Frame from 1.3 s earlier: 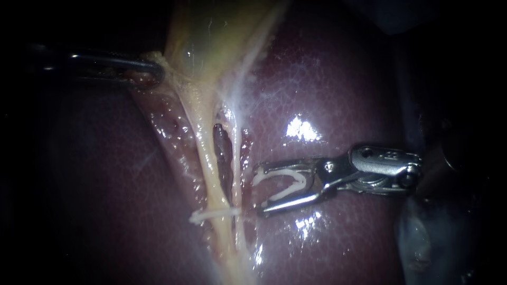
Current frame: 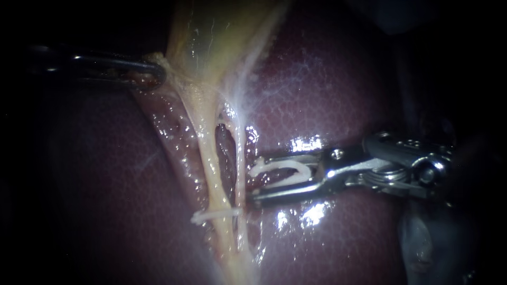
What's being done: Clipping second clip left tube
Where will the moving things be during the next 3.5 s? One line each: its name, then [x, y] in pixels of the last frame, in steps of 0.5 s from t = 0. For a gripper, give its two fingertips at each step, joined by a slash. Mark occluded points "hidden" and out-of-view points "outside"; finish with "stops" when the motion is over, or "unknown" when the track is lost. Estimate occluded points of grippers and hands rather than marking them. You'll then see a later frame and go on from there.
white surgical clip: [281, 178] [266, 184] [250, 189] [231, 193] [218, 196] [210, 197] stops
right gripper: [255, 162]/[249, 201] [241, 170]/[235, 205] [227, 177]/[219, 209] [210, 181]/[199, 214] [193, 187]/[189, 217] [180, 192]/[181, 217] [176, 197]/[177, 212] [173, 199]/[173, 211]

